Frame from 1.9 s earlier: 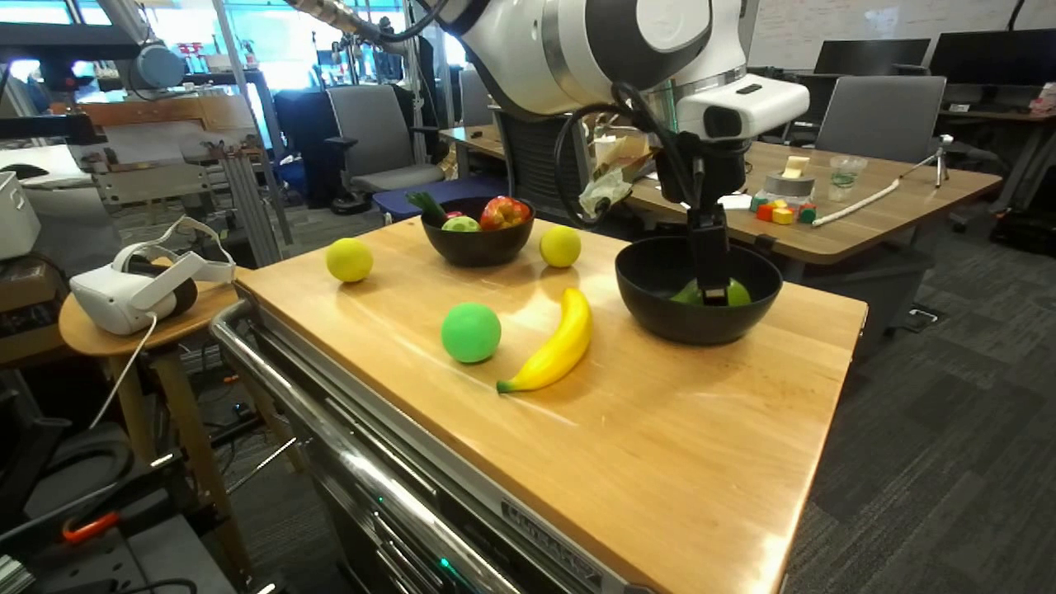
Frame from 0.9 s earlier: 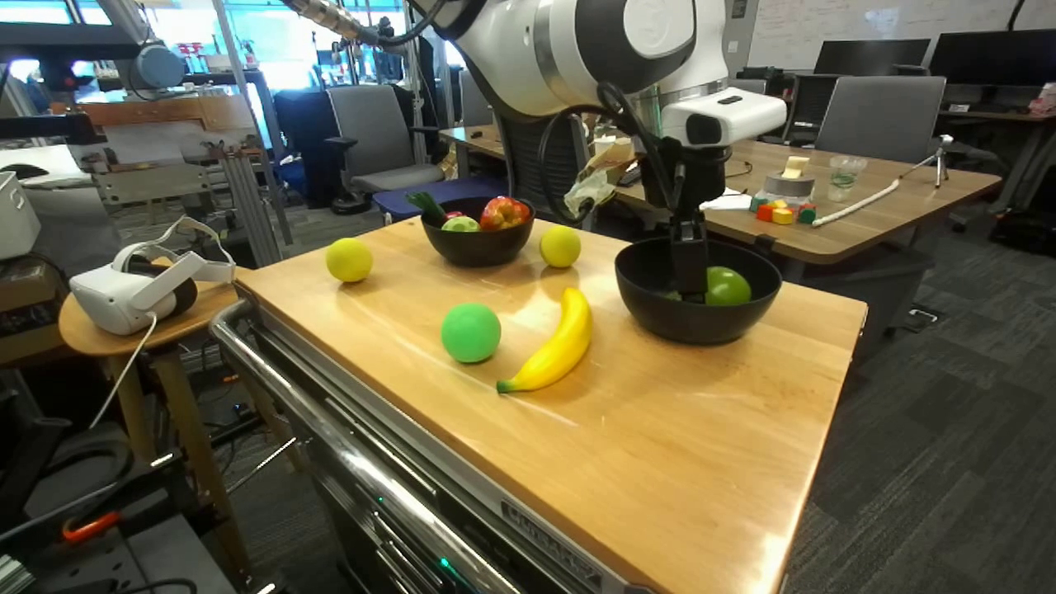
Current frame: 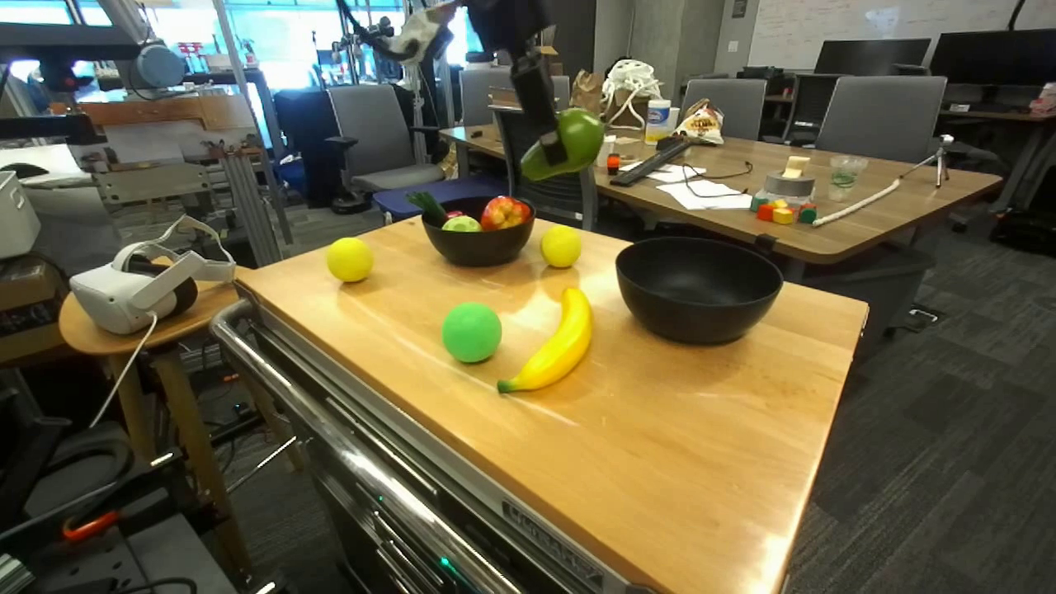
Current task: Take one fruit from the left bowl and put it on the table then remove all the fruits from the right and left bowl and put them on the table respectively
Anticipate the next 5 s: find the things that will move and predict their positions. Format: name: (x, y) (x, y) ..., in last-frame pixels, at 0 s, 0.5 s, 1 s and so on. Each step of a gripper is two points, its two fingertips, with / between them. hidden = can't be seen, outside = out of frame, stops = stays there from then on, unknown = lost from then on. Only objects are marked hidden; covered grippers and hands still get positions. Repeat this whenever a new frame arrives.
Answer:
green avocado: (566, 144) (454, 246) (430, 281) (423, 296) (418, 306) (406, 317) (405, 318) (414, 310) (412, 312) stops
red-yellow apple: (505, 219) (505, 219) (505, 219) (505, 219) (505, 219) (505, 219) (506, 219) (507, 219) (506, 219) (505, 215) (504, 194)
gripper: (562, 164)/(560, 148) (438, 269)/(449, 248) (415, 303)/(428, 279) (431, 250)/(444, 221) (486, 153)/(480, 131) (521, 199)/(515, 174) (531, 227)/(526, 206) (520, 225)/(517, 209) (503, 220)/(500, 208) (499, 226)/(497, 216) (502, 198)/(498, 188)

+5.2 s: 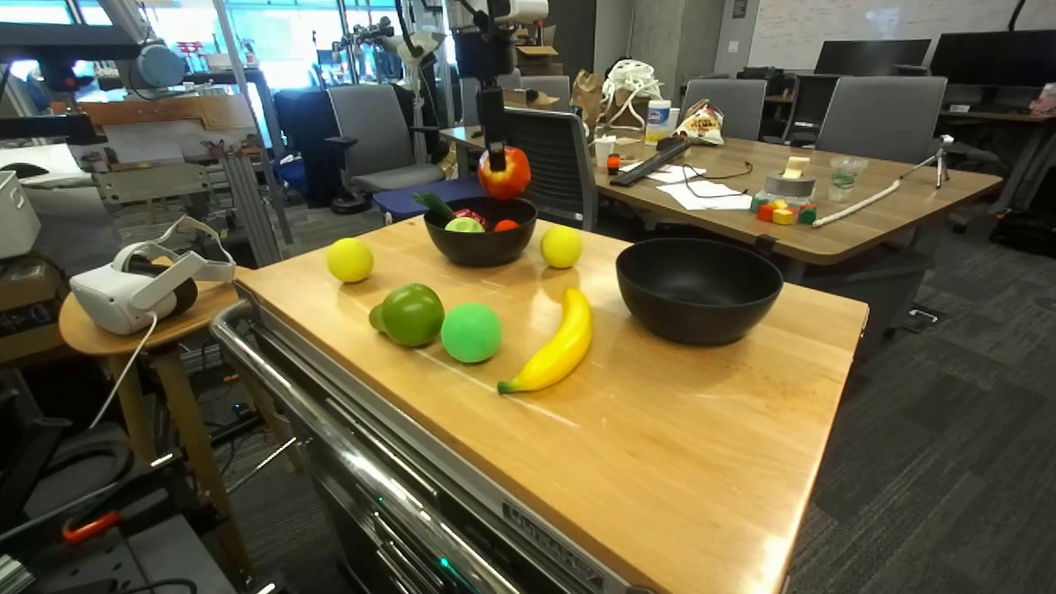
red-yellow apple: (503, 172) (516, 117) (490, 135) (419, 176) (365, 206) (362, 229) (346, 231) (305, 247) stops
gripper: (500, 171)/(496, 163) (514, 107)/(506, 103) (476, 135)/(479, 125) (389, 173)/(392, 158) (350, 208)/(347, 191) (359, 234)/(351, 216) (369, 200)/(358, 182) (421, 143)/(414, 128) (456, 162)/(458, 145) (441, 193)/(448, 173) (436, 206)/(444, 185)

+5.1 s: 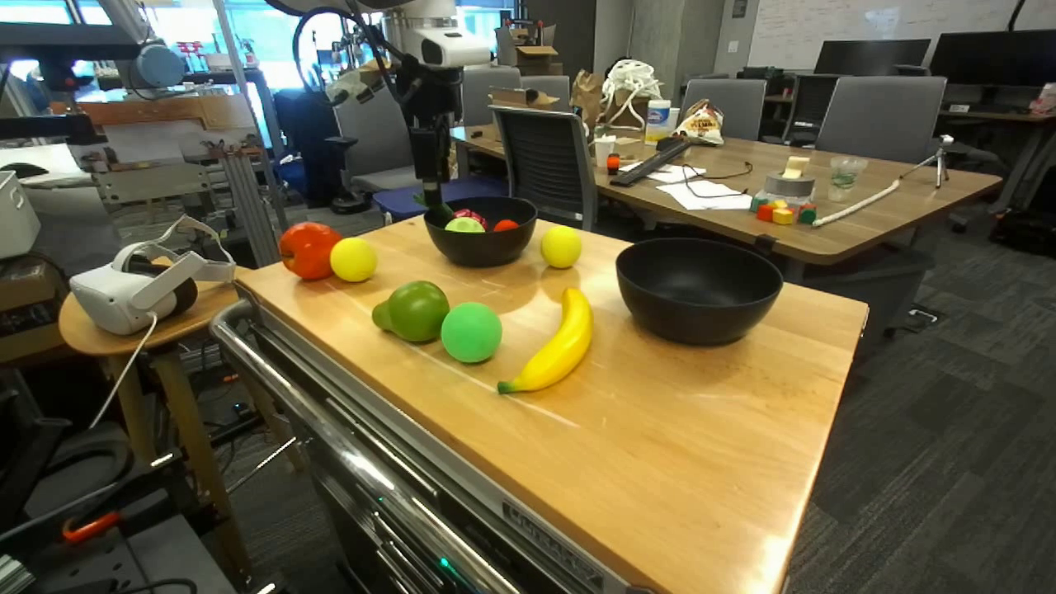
gripper: (436, 207)/(443, 186) (425, 215)/(431, 199) (428, 215)/(430, 211) (448, 183)/(448, 181) (482, 77)/(482, 75) (483, 108)/(484, 97) (475, 167)/(478, 148) (477, 179)/(480, 160) (479, 196)/(482, 176) (467, 201)/(469, 192) (467, 196)/(468, 194)

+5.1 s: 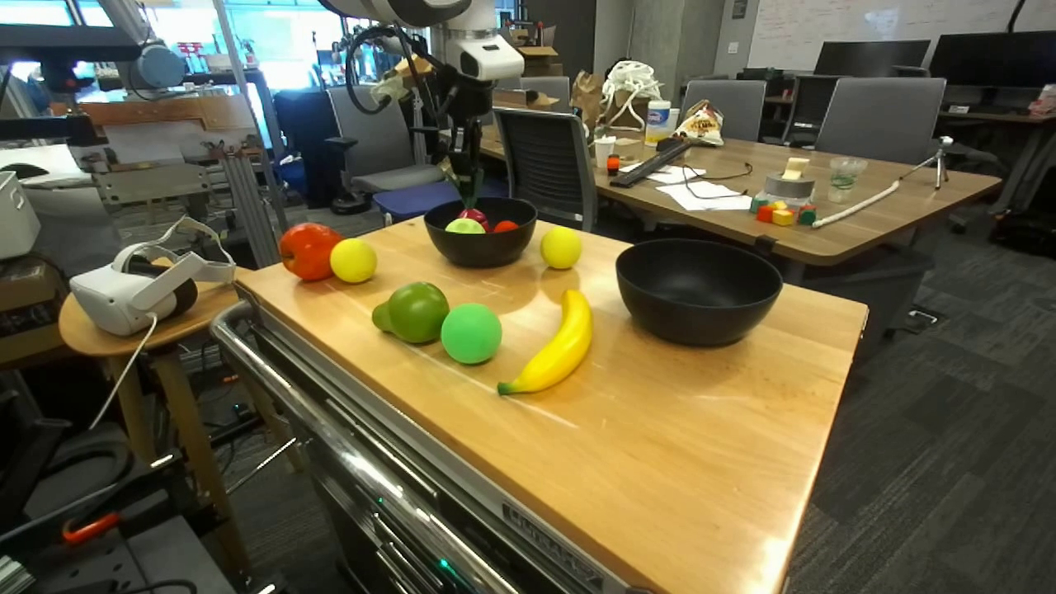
red radish with green leaves: (472, 208) (494, 166) (498, 175) (501, 188) (504, 205) (497, 226) (485, 245) (473, 272) stops
gripper: (469, 195)/(469, 194) (490, 150)/(491, 148) (509, 102)/(510, 101) (498, 137)/(500, 136) (501, 175)/(503, 173) (498, 197)/(500, 195) (480, 218)/(482, 216) (467, 248)/(474, 235) (453, 147)/(455, 123) (426, 115)/(423, 91) (431, 122)/(422, 99)

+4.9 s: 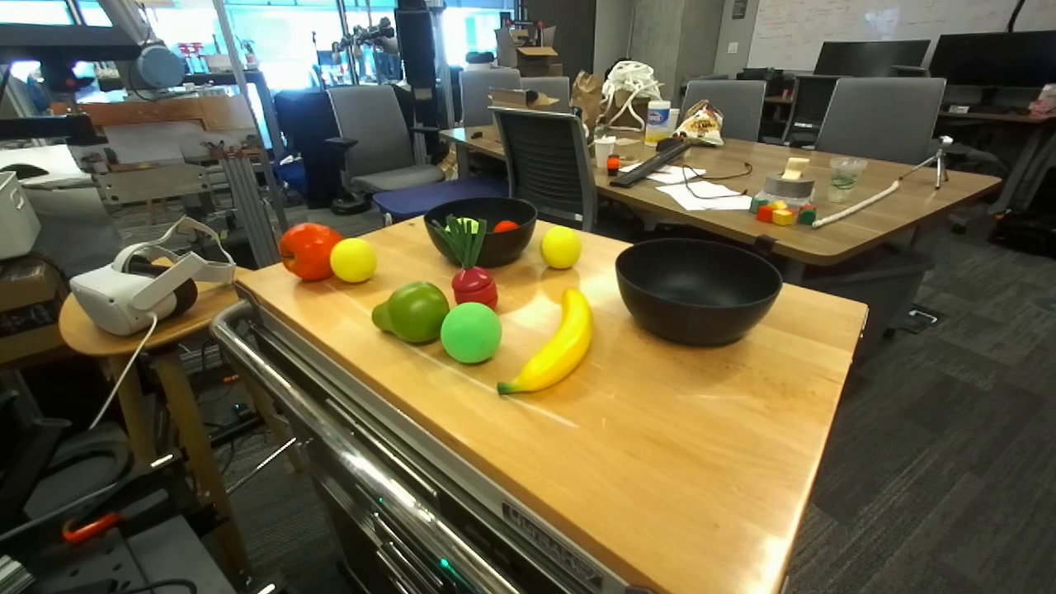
small red strawberry: (507, 233) (507, 233) (507, 233) (507, 233) (507, 233) (503, 231) (499, 197) (499, 148) (519, 219) (517, 271) (507, 277)
gripper: (429, 122)/(424, 97) (461, 150)/(439, 129) (493, 210)/(465, 190) (502, 237)/(472, 221) (523, 238)/(495, 224) (515, 248)/(500, 240) (503, 214)/(487, 209) (505, 151)/(493, 146) (520, 239)/(514, 225) (521, 238)/(510, 212) (494, 170)/(478, 148)

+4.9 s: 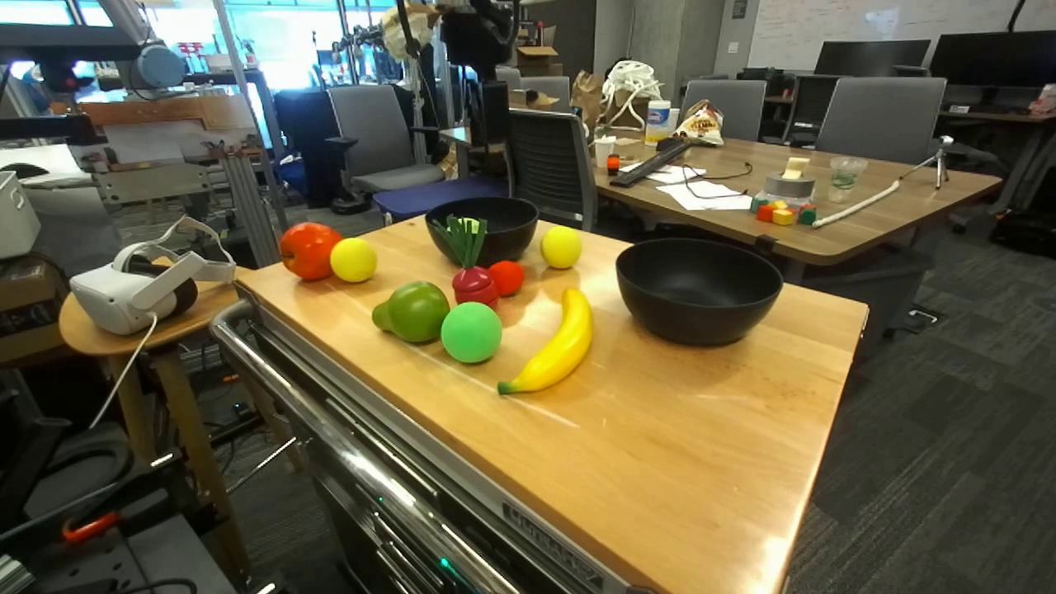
light green apple: (465, 234) (465, 234) (465, 234) (465, 234) (465, 234) (466, 233) (467, 231) (471, 229) (479, 179) (453, 108) (412, 132)
gripper: (497, 172)/(482, 150) (486, 190)/(470, 168) (472, 224)/(454, 204) (469, 237)/(444, 223) (473, 232)/(439, 225) (484, 209)/(444, 210) (488, 229)/(446, 229) (484, 237)/(456, 237) (490, 198)/(476, 198) (461, 99)/(453, 99) (412, 134)/(406, 133)

